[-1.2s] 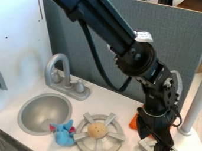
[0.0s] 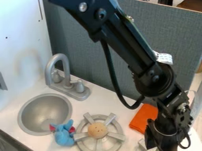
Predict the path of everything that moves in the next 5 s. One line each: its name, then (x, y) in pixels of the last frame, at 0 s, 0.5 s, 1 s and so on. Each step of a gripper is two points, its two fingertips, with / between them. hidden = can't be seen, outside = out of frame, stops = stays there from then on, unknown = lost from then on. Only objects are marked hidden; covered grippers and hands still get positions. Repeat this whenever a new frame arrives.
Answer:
green toy: hidden (164, 150) (164, 150) (164, 150) (164, 150) (165, 150) (156, 149) (144, 148) (124, 148) (115, 148) (112, 149)
black robot gripper: (148, 149)/(166, 150) (152, 146)/(170, 150) (154, 145)/(173, 150) (157, 146)/(176, 150) (162, 148)/(173, 150) (165, 150)/(171, 150) (156, 146)/(162, 150) (143, 142)/(148, 149) (122, 142)/(127, 148) (112, 143)/(117, 149) (108, 146)/(114, 150)

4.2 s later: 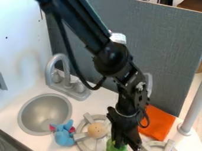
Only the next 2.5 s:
green toy: (116, 148) (114, 149) (111, 150) stops
black robot gripper: (114, 142)/(118, 148) (110, 144)/(116, 149) (107, 147)/(114, 150) (103, 146)/(112, 150) (98, 130)/(114, 148) (71, 118)/(89, 130)

